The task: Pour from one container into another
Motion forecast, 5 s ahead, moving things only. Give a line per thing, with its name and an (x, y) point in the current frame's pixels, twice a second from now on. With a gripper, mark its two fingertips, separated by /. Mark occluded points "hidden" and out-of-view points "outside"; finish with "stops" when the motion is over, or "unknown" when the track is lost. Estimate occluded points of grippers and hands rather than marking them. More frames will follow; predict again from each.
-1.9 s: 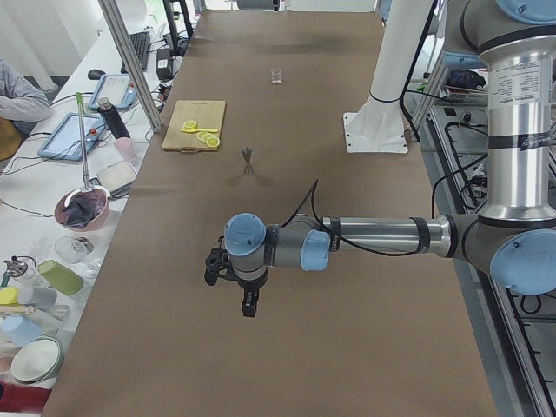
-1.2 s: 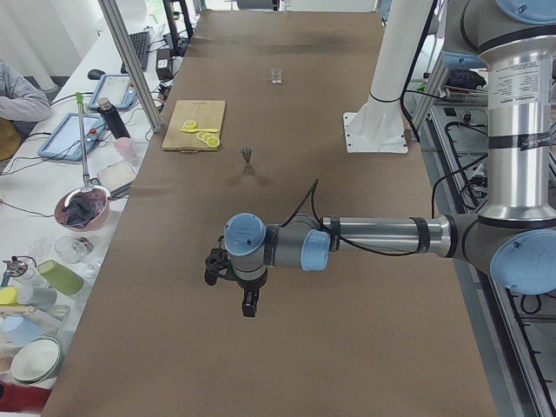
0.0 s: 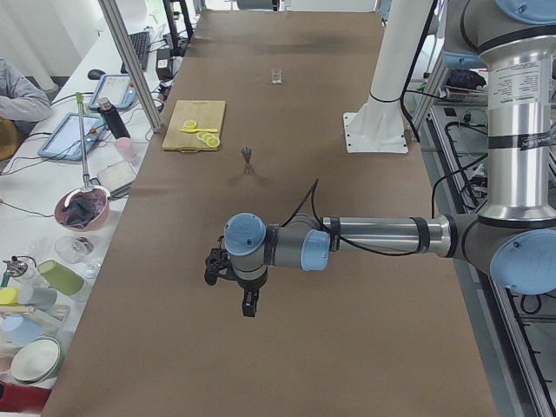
robot's left gripper: (253, 310)/(258, 279) (253, 310)/(258, 279) (253, 309)/(258, 279) (253, 309)/(258, 279) (253, 309)/(258, 279) (249, 307)/(256, 276) (239, 300)/(247, 270) (222, 260)/(235, 235) (220, 219)/(240, 202) (234, 191)/(252, 178) (255, 180)/(272, 170)
robot's right gripper: (279, 14)/(281, 7) (279, 14)/(281, 7) (279, 14)/(281, 7) (279, 14)/(281, 7) (279, 14)/(281, 7) (278, 14)/(280, 7) (268, 18)/(268, 11) (260, 24)/(256, 19) (262, 40)/(253, 36) (267, 47)/(255, 44) (275, 49)/(262, 46)

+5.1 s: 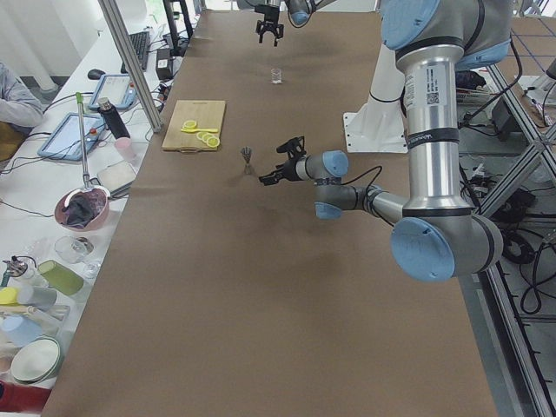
robot's left gripper: (261, 179)/(276, 169) (279, 176)/(291, 166) (286, 170)/(294, 157) (284, 165)/(290, 155) (277, 167)/(280, 155) (268, 172)/(269, 158) (265, 171)/(266, 157) (260, 171)/(261, 158) (250, 169)/(250, 156) (245, 168)/(245, 156) (244, 167)/(244, 160)
robot's right gripper: (278, 49)/(264, 46) (286, 52)/(272, 49) (289, 50)/(275, 49) (285, 54)/(269, 51) (281, 58)/(265, 57) (283, 65)/(267, 64) (284, 68)/(268, 68) (285, 73)/(269, 73) (287, 76)/(271, 76) stops

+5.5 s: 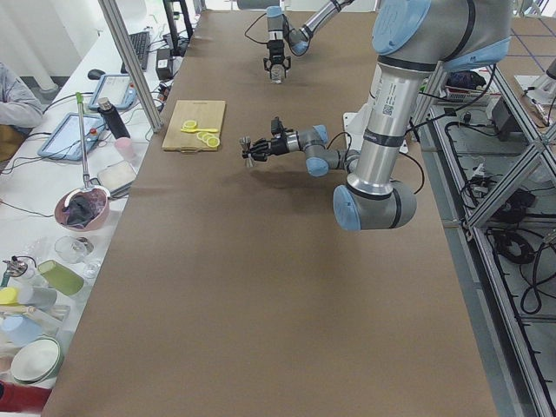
steel jigger: (247, 152) (249, 137) (252, 121) (254, 106) (254, 108) (254, 111) (266, 114) (273, 107) (274, 98) (275, 90) (275, 85)
small clear glass cup: (276, 76) (273, 71) (271, 66) (268, 61) (265, 53) (262, 44) (262, 35) (264, 31) (266, 33) (268, 36) (269, 39)
robot's left gripper: (243, 156)/(243, 153) (243, 131)/(244, 129) (246, 120)/(247, 118) (250, 109)/(252, 107) (250, 113)/(252, 111) (249, 114)/(251, 112) (260, 118)/(263, 117) (270, 112)/(273, 110) (266, 96)/(269, 95) (270, 90)/(273, 89) (271, 88)/(274, 87)
robot's right gripper: (288, 80)/(274, 81) (286, 81)/(275, 82) (281, 77)/(272, 77) (275, 68)/(266, 68) (272, 60)/(263, 60) (269, 50)/(260, 49) (269, 43)/(260, 42) (271, 39)/(262, 37) (274, 41)/(264, 40) (274, 42)/(265, 40) (277, 47)/(267, 46)

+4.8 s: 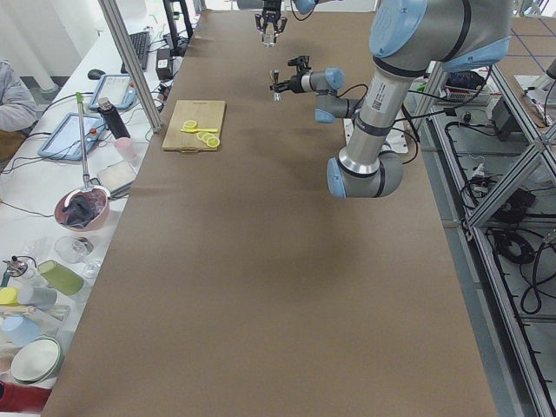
small clear glass cup: (269, 37) (269, 41) (271, 45) (274, 49) (277, 52) (273, 54) (269, 56) (265, 58) (267, 59) (270, 59) (272, 58)
robot's right gripper: (276, 46)/(267, 44) (276, 49)/(267, 48) (280, 56)/(270, 55) (283, 58)/(273, 57) (285, 60)/(275, 60) (285, 61)/(274, 61) (280, 63)/(270, 63) (274, 64)/(264, 65) (275, 67)/(265, 68) (279, 66)/(268, 67) (281, 63)/(271, 64)

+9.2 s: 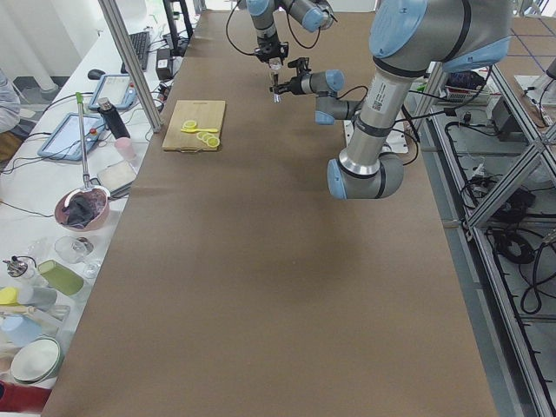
small clear glass cup: (275, 63) (274, 60) (272, 57) (268, 49) (264, 40) (260, 34) (259, 34) (262, 38) (262, 40) (263, 42) (263, 44)
robot's right gripper: (285, 67)/(274, 69) (285, 66)/(275, 68) (283, 63)/(272, 65) (280, 55)/(269, 56) (275, 45)/(265, 45) (269, 42)/(258, 41) (268, 41)/(258, 40) (269, 46)/(260, 45) (270, 48)/(261, 48) stops

